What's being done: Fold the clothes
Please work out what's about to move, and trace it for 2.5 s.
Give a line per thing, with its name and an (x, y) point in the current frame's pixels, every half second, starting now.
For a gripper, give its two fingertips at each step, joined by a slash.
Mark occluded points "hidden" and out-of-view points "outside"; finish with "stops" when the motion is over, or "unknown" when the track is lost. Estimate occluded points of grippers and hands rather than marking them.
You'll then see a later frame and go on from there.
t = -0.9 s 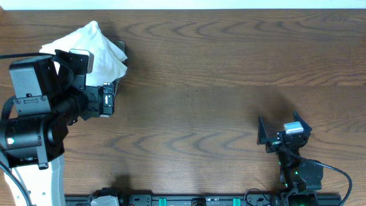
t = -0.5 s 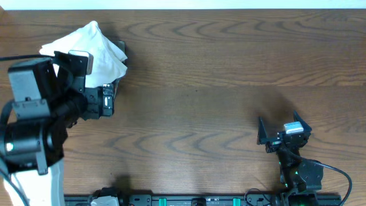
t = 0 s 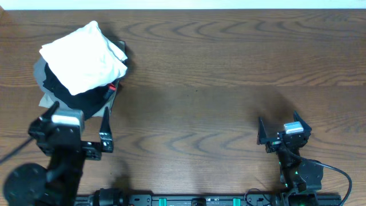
robot's left gripper: (60, 101)/(105, 106) (79, 113)/(117, 116) (84, 113)/(121, 116) (94, 111)/(126, 113) stops

